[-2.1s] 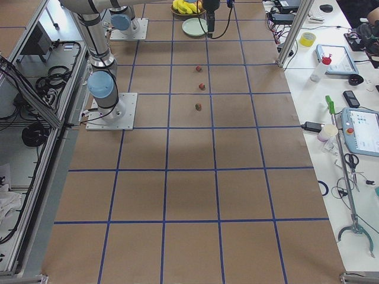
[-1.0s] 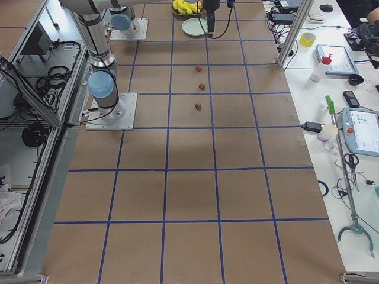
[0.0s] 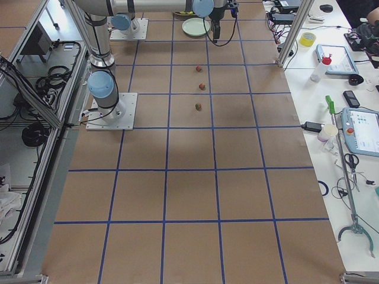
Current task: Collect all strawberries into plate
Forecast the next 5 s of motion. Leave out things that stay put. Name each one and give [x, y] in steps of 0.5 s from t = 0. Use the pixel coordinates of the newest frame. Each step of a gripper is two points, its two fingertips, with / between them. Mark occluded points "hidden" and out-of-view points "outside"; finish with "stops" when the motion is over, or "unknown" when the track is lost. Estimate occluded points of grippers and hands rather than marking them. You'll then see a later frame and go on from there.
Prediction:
red strawberry: [199, 69] [199, 69] [199, 69] [199, 69] [199, 69] hidden hidden [200, 56] hidden hidden hidden
robot's left gripper: outside outside outside outside outside outside outside outside outside outside [211, 12]/[210, 18]
robot's right gripper: [213, 31]/[215, 42] [213, 42]/[214, 53] [204, 59]/[204, 68] [201, 64]/[200, 73] [200, 67]/[199, 71] [199, 57]/[199, 61] [198, 48]/[198, 52] [200, 45]/[199, 55] [204, 59]/[204, 68] [204, 72]/[203, 82] [203, 77]/[203, 86]

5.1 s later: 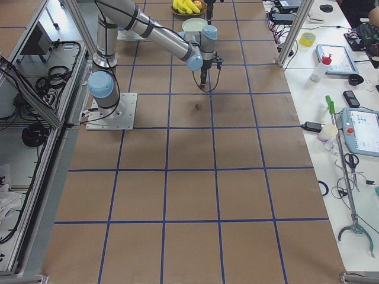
red strawberry: [202, 86] [202, 86] hidden hidden hidden [193, 62] [193, 62] [193, 62] hidden hidden hidden
robot's left gripper: [211, 18]/[210, 25] [210, 36]/[209, 42] [206, 44]/[204, 50] [204, 48]/[203, 51] [205, 45]/[205, 47] [209, 30]/[208, 33] [207, 25]/[205, 27] [203, 25]/[201, 28] [205, 20]/[203, 25] [205, 27]/[204, 34] [201, 44]/[200, 50]
robot's right gripper: [202, 78]/[202, 87] [201, 83]/[201, 87] [203, 76]/[203, 79] [198, 57]/[198, 61] [196, 52]/[195, 56] [196, 48]/[194, 58] [199, 50]/[197, 61] [202, 66]/[201, 77] [204, 87]/[206, 97] [200, 96]/[203, 107] [199, 102]/[200, 108]

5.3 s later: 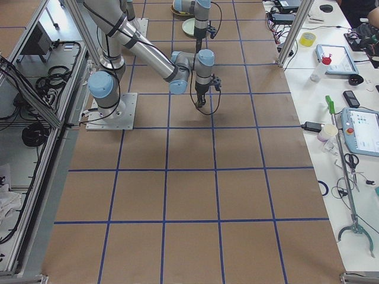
red strawberry: [198, 107] [201, 96] [203, 85] [202, 74] [198, 64] [194, 53] [191, 55] [189, 56] stops
robot's left gripper: [198, 51]/[198, 57] [195, 58]/[195, 64] [193, 60]/[194, 64] [195, 56]/[195, 59] [200, 38]/[201, 41] [202, 25]/[201, 27] [199, 25]/[199, 27] [200, 22]/[199, 27] [201, 23]/[201, 28] [198, 36]/[199, 42] [191, 52]/[191, 58]
robot's right gripper: [199, 103]/[200, 107] [203, 98]/[204, 102] [205, 84]/[206, 87] [203, 73]/[203, 77] [202, 62]/[201, 66] [195, 51]/[194, 55] [191, 47]/[191, 51] [195, 41]/[194, 51] [205, 43]/[204, 55] [214, 37]/[213, 49] [217, 30]/[216, 42]

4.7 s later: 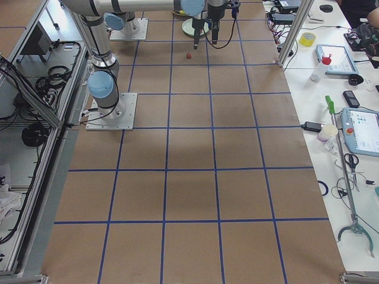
red strawberry: [188, 56] [188, 56] [188, 56] [192, 50] [200, 36] [204, 27] [200, 28] [197, 29] [196, 30] stops
robot's left gripper: [195, 44]/[196, 49] [189, 55]/[189, 60] [188, 54]/[188, 60] [189, 55]/[189, 58] [198, 42]/[198, 45] [206, 23]/[206, 26] [202, 20]/[201, 23] [198, 22]/[197, 25] [202, 16]/[201, 21] [204, 0]/[203, 6] outside

